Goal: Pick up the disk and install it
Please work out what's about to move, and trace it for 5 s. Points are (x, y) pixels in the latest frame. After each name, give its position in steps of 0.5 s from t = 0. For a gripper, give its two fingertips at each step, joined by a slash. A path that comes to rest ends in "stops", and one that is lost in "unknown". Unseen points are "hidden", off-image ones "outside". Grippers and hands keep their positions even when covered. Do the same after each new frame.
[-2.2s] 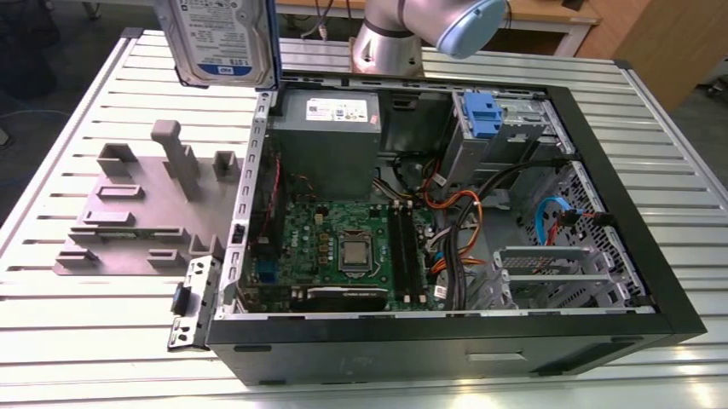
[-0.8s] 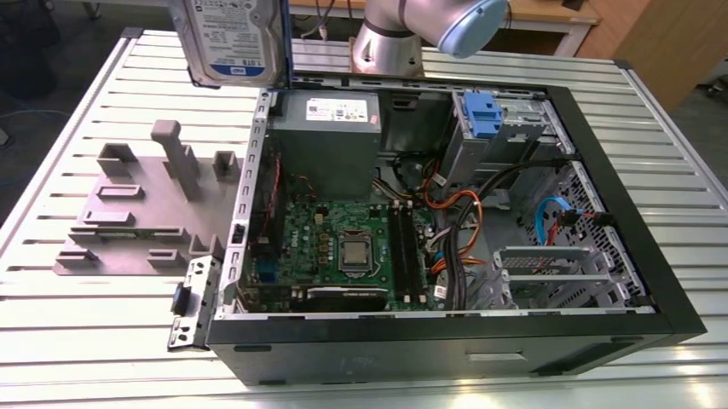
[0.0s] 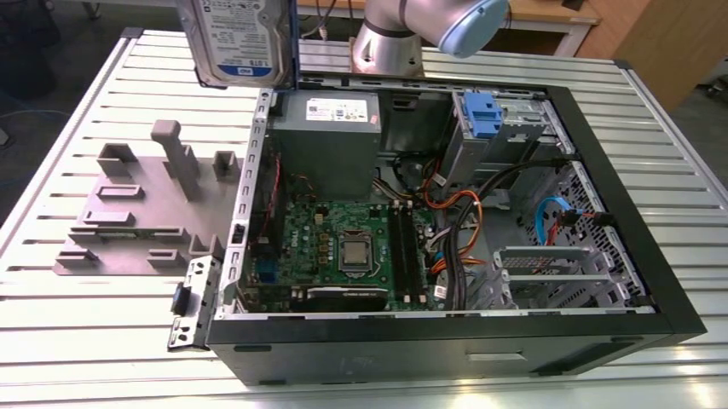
hard disk in blue caddy: (240, 24) (245, 24) (250, 24) (254, 25) (258, 25) (262, 25) (265, 27) (266, 30) (271, 33) (276, 37) (281, 41)
gripper: outside outside outside outside outside outside outside outside outside outside/(231, 2) outside/(242, 5)

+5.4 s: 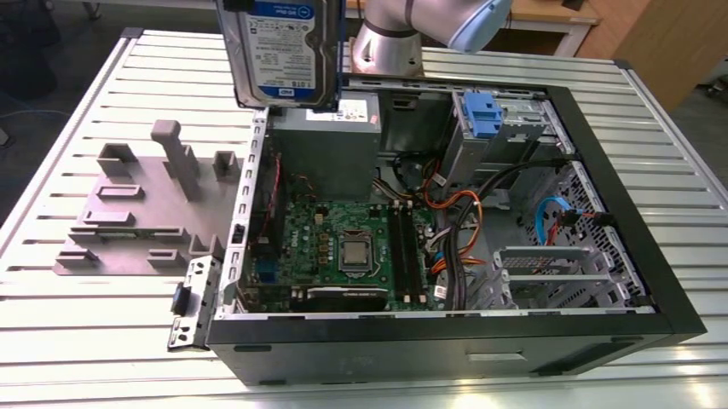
hard disk in blue caddy: (284, 44) (291, 46) (298, 47) (305, 49) (312, 50) (320, 51) (328, 52) (332, 52) (334, 52) stops
gripper: outside/(242, 9) outside/(243, 14) outside/(252, 15) (268, 0)/(264, 17) (278, 1)/(274, 18) (286, 3)/(282, 19) (293, 4)/(290, 21) (299, 5)/(296, 21) (300, 5)/(297, 21) stops

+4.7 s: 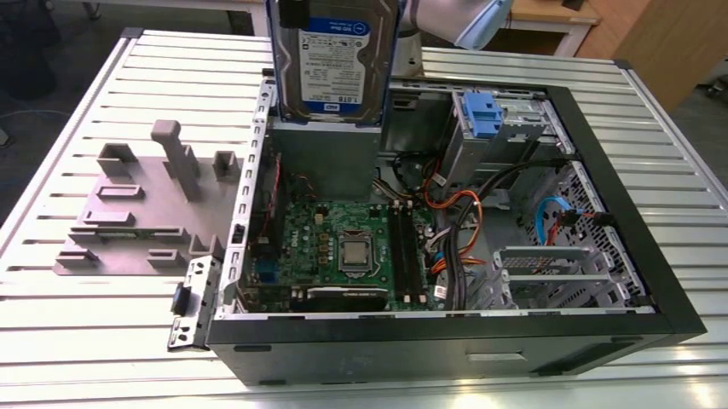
hard disk in blue caddy: (334, 56) (334, 59) (337, 62) (346, 62) (357, 62) (364, 62) (373, 63) (381, 64) (389, 64) (395, 64) (399, 64)
gripper: (300, 7)/(297, 25) (299, 11)/(296, 29) (302, 14)/(299, 31) (310, 14)/(307, 32) (320, 15)/(318, 33) (329, 16)/(328, 33) (338, 16)/(337, 34) (347, 17)/(346, 34) (354, 17)/(354, 35) (361, 18)/(362, 35) (368, 18)/(369, 36)

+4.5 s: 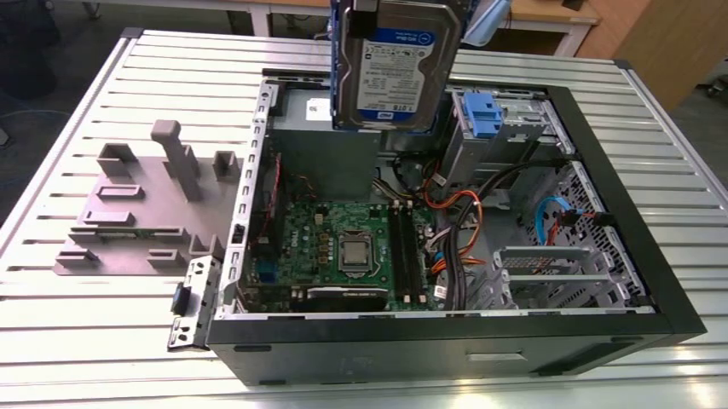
hard disk in blue caddy: (395, 64) (399, 64) (402, 65) (402, 65) (402, 65) (404, 69) (404, 73) (404, 79) (406, 85) (407, 91) (409, 97)
gripper: (361, 18)/(362, 35) (368, 18)/(369, 36) (369, 18)/(370, 36) (369, 18)/(370, 36) (369, 19)/(370, 36) (369, 22)/(370, 40) (370, 28)/(371, 47) (370, 32)/(371, 51) (371, 37)/(372, 56) (372, 43)/(373, 63) (372, 50)/(373, 71)

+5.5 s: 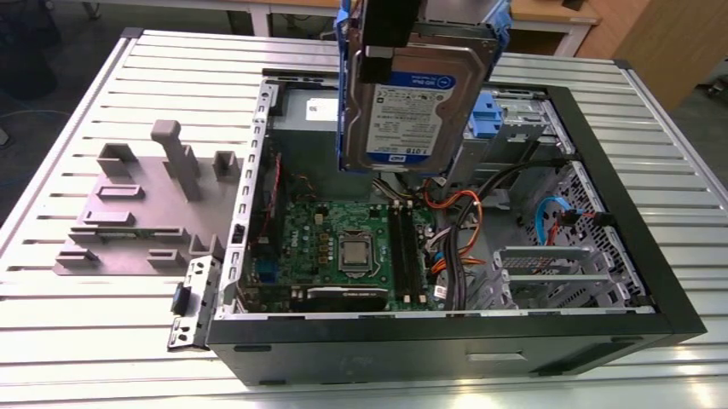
hard disk in blue caddy: (411, 103) (419, 106) (427, 109) (434, 112) (436, 116) (439, 120) (440, 127) (443, 133) (448, 137) (456, 140) (464, 142)
gripper: (373, 57)/(374, 79) (375, 62)/(376, 84) (385, 64)/(387, 87) (396, 66)/(399, 88) (398, 68)/(401, 90) (399, 74)/(402, 97) (400, 81)/(403, 105) (401, 87)/(404, 113) (407, 91)/(410, 116) (414, 93)/(418, 119) (422, 95)/(427, 121)

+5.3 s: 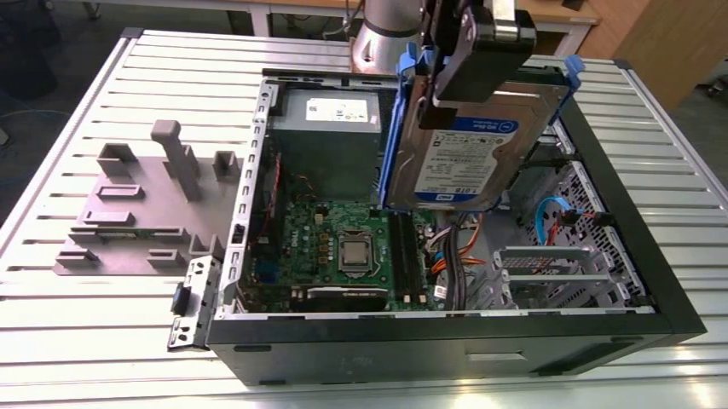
hard disk in blue caddy: (469, 143) (473, 149) (476, 157) (480, 166) (485, 175) (490, 180) (499, 182) (503, 184) (504, 185) (510, 186) (515, 187)
gripper: (427, 96)/(432, 122) (432, 101)/(437, 127) (434, 110)/(440, 137) (437, 121)/(443, 149) (441, 128)/(446, 158) (447, 133)/(453, 162) (458, 136)/(465, 166) (461, 138)/(468, 169) (461, 139)/(468, 169) (461, 139)/(468, 169) (469, 139)/(476, 169)

